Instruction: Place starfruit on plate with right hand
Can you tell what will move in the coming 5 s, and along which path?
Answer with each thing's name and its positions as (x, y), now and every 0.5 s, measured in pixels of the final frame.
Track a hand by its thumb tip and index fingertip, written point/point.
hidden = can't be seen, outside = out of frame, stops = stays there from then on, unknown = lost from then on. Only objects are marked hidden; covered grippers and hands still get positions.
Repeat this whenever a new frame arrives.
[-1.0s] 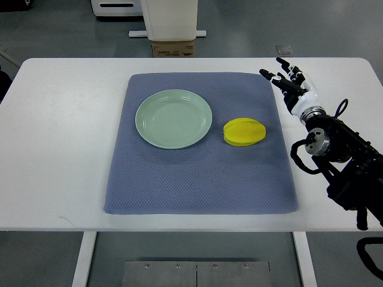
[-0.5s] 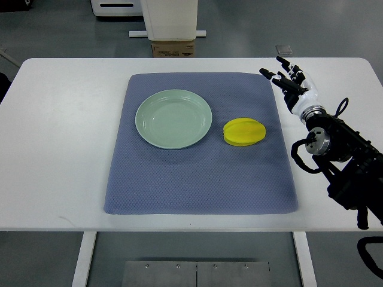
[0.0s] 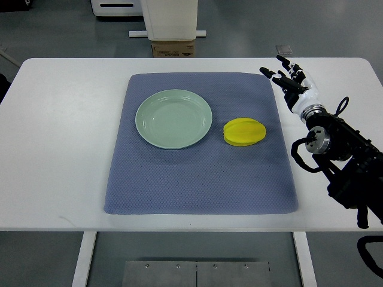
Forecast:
white and black robot hand: (260, 69)/(277, 56) (261, 68)/(278, 56) (262, 68)/(279, 56) (258, 71)/(273, 56) (247, 84)/(257, 59) (238, 107)/(240, 78) (229, 129)/(224, 98) (225, 144)/(215, 111) (228, 147)/(217, 114) (232, 150)/(220, 117) (232, 147)/(221, 117)

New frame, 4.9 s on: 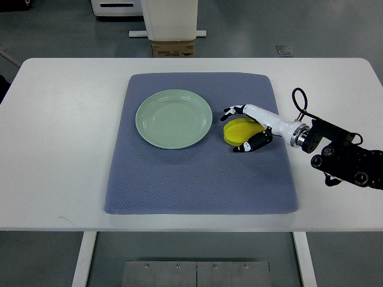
yellow starfruit: (244, 132) (242, 121) (230, 102) (196, 83) (174, 94) (181, 111) (189, 118) (187, 126) stops
white and black robot hand: (233, 150)/(221, 120) (230, 135)/(220, 110) (217, 113)/(209, 90) (182, 95)/(175, 71) (160, 106)/(152, 82) (168, 121)/(161, 98) (176, 128)/(170, 106) (179, 138)/(171, 107) (174, 132)/(166, 97) (196, 99)/(198, 64) (223, 77)/(235, 48)

